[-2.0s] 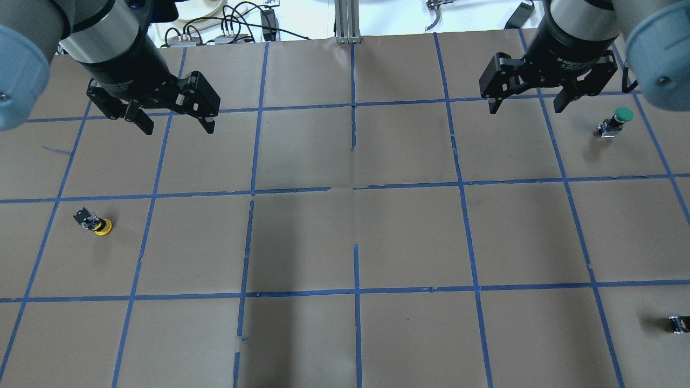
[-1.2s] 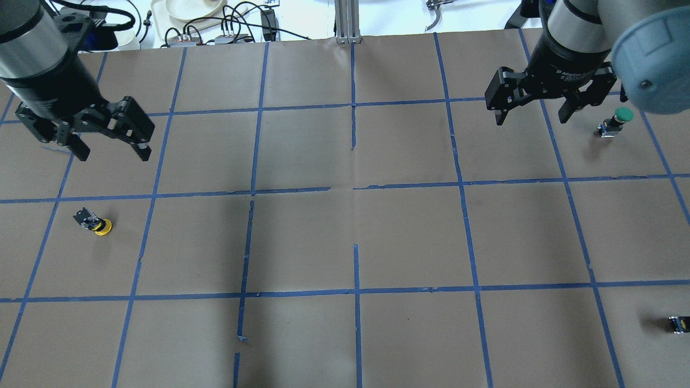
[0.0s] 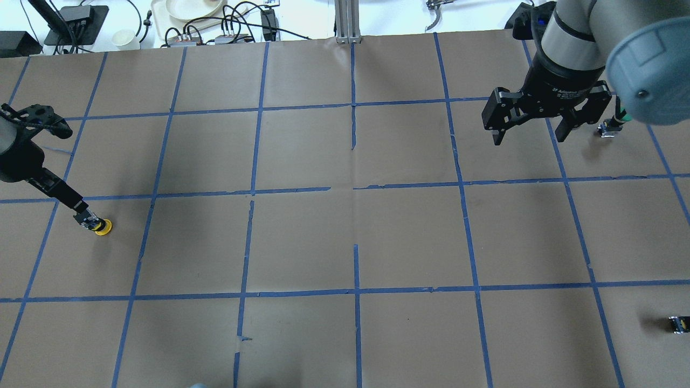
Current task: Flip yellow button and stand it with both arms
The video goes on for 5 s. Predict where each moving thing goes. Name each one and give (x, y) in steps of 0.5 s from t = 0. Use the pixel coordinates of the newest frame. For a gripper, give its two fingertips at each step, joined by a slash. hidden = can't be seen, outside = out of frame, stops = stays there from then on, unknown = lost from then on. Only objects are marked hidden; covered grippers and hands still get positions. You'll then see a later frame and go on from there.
yellow push button: (93, 222) (93, 222) (93, 222) (93, 222) (102, 216) (110, 211) (127, 205) (177, 184) (228, 160) (304, 130) (319, 118)
robot's left gripper: (56, 189)/(85, 207) (65, 199)/(85, 221) (73, 207)/(93, 229) (81, 211)/(100, 231) (86, 213)/(99, 228) (86, 209)/(95, 219) (115, 198)/(123, 206) (182, 182)/(185, 181) (247, 150)/(245, 138) (298, 140)/(294, 123) (311, 129)/(307, 111)
robot's right gripper: (499, 141)/(557, 139) (494, 142)/(553, 141) (492, 149)/(552, 150) (494, 153)/(556, 154) (494, 156)/(557, 158) (494, 155)/(556, 157) (492, 152)/(554, 156) (440, 113)/(490, 144) (421, 55)/(453, 111) (398, 43)/(423, 107) (377, 63)/(399, 126)

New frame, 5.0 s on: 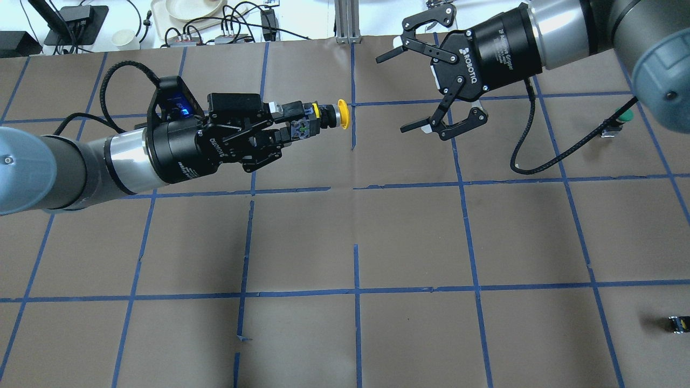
yellow push button: (319, 119) (319, 115) (319, 114) (319, 114) (319, 114) (319, 114) (320, 116) (320, 116) (321, 115) (324, 109) (355, 88)
robot's left gripper: (311, 129)/(307, 111) (312, 125)/(307, 107) (312, 126)/(307, 108) (312, 125)/(307, 106) (312, 125)/(307, 107) (312, 126)/(307, 107) (313, 127)/(308, 109) (313, 128)/(308, 110) (313, 128)/(309, 110) (309, 139)/(297, 99) (301, 146)/(291, 101)
robot's right gripper: (378, 63)/(400, 126) (354, 67)/(376, 130) (338, 59)/(358, 120) (337, 65)/(355, 124) (336, 68)/(352, 125) (331, 77)/(347, 133) (323, 87)/(340, 143) (324, 94)/(336, 137) (325, 102)/(333, 129) (327, 99)/(335, 127) (361, 74)/(368, 101)

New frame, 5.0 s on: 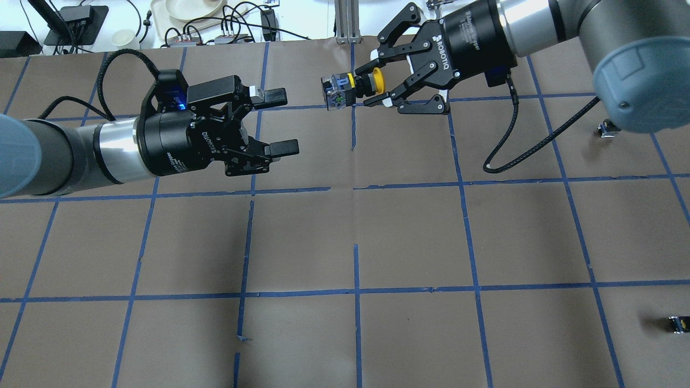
yellow push button: (351, 87) (404, 97) (477, 123) (556, 151) (619, 173) (653, 184) (655, 196) (650, 204) (646, 212) stops
robot's left gripper: (302, 145)/(291, 100) (282, 154)/(281, 113) (234, 165)/(258, 141) (114, 133)/(162, 130) (94, 121)/(154, 121) (127, 130)/(187, 130) (117, 131)/(176, 128) (124, 139)/(183, 136) stops
robot's right gripper: (357, 76)/(364, 103) (407, 78)/(420, 102) (474, 110)/(493, 119) (552, 148)/(567, 144) (613, 167)/(622, 157) (649, 185)/(652, 170) (650, 200)/(649, 184) (645, 209)/(641, 193) (644, 219)/(640, 203) (652, 225)/(647, 189) (668, 203)/(672, 168)

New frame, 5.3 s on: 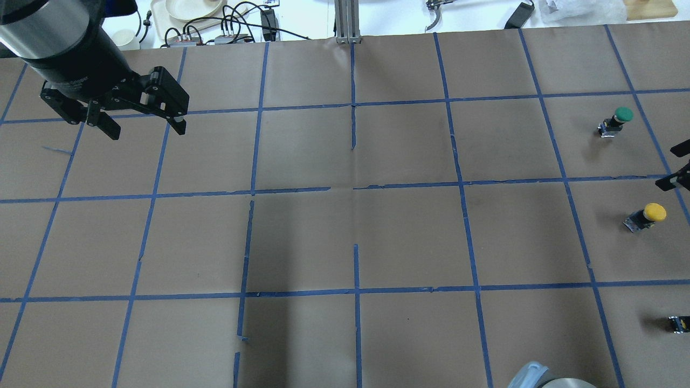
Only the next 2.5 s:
robot's right gripper: (661, 187)/(674, 156) (611, 157)/(650, 142) (532, 142)/(592, 138) (493, 160)/(561, 166) (496, 163)/(566, 171) (500, 167)/(570, 176)

